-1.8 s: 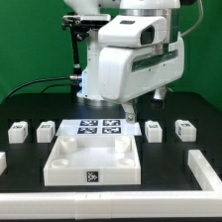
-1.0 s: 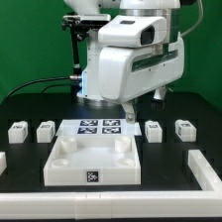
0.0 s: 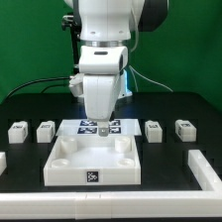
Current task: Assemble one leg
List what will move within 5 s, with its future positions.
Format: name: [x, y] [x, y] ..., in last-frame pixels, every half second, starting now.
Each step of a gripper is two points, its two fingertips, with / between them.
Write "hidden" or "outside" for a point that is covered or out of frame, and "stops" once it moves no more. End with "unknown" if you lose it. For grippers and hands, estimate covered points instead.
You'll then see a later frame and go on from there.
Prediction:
white square tabletop: [94, 160] [94, 160] [94, 160] [94, 159] [97, 158] [113, 161] [137, 167] [148, 170] stops
gripper: [104, 133]/[108, 121] [99, 136]/[97, 126] [97, 149]/[94, 137] [96, 146]/[95, 139] [95, 143]/[95, 142] [103, 144]/[103, 143] [132, 151]/[132, 149] [142, 155]/[141, 153] [143, 160]/[139, 149] [143, 161]/[139, 148] [151, 137]/[150, 128]

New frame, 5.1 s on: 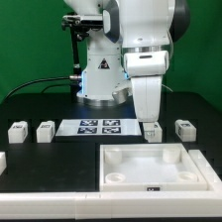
white table leg with tags: [186, 130] [186, 130] [186, 130] [186, 130] [186, 130] hidden [186, 130] [186, 130] [184, 129] [181, 97] [185, 105]
gripper: [150, 137]/[150, 128] [140, 138]/[156, 129] [152, 134]/[181, 128] [174, 136]/[203, 130] [174, 133]/[203, 128] [180, 131]/[208, 127] [173, 134]/[200, 131] [180, 134]/[192, 132] [180, 134]/[192, 132] [176, 103]/[189, 102] [180, 109]/[194, 108]

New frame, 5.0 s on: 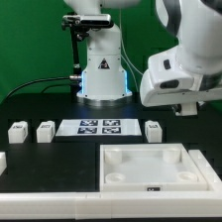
white table leg with tags: [185, 105] [177, 111] [179, 118] [182, 125] [184, 131] [185, 135] [187, 145] [188, 152] [188, 157] [186, 159] [186, 159]
gripper: [180, 109]/[194, 108] [170, 110]/[184, 107] [169, 106]/[184, 103] [168, 115]/[184, 113] [176, 126]/[193, 124] [175, 128]/[192, 126] [178, 139]/[196, 136] [180, 150]/[198, 147] [180, 151]/[198, 148] [169, 152]/[209, 147] [169, 152]/[209, 147]

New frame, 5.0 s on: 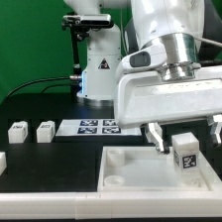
white table leg with tags: [186, 159] [186, 159] [186, 159] [186, 159] [186, 159] [189, 159] [192, 159] [195, 159] stops
gripper: [169, 152]/[209, 147] [160, 148]/[202, 143] [161, 148]/[202, 139] [168, 148]/[210, 137] [174, 147]/[205, 139] [180, 145]/[199, 141] [184, 142]/[204, 145] [190, 140]/[203, 148] [175, 141]/[215, 152] [175, 148]/[220, 144] [177, 152]/[217, 141]

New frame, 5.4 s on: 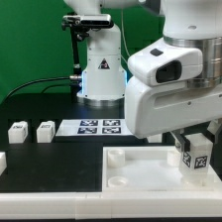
white table leg with tags: [196, 159] [194, 159] [192, 160] [193, 159] [189, 159] [190, 159] [191, 159] stops
gripper: [187, 149]/[205, 144] [186, 147]/[207, 145] [185, 144]/[204, 150] [188, 143]/[205, 151] [174, 146]/[218, 151] [172, 153]/[214, 144] [174, 154]/[212, 142] [183, 151]/[200, 146] [181, 150]/[201, 148] [183, 148]/[201, 152] [186, 147]/[200, 154]

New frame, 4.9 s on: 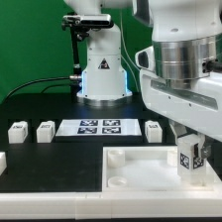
gripper: [186, 147]/[199, 154] [173, 146]/[211, 154] [176, 152]/[220, 148] [183, 154]/[213, 148] [185, 153]/[204, 150] [183, 152]/[203, 154] [186, 150]/[202, 157] [181, 148]/[207, 159] [172, 152]/[217, 154] [173, 155]/[214, 147] [183, 153]/[201, 150]

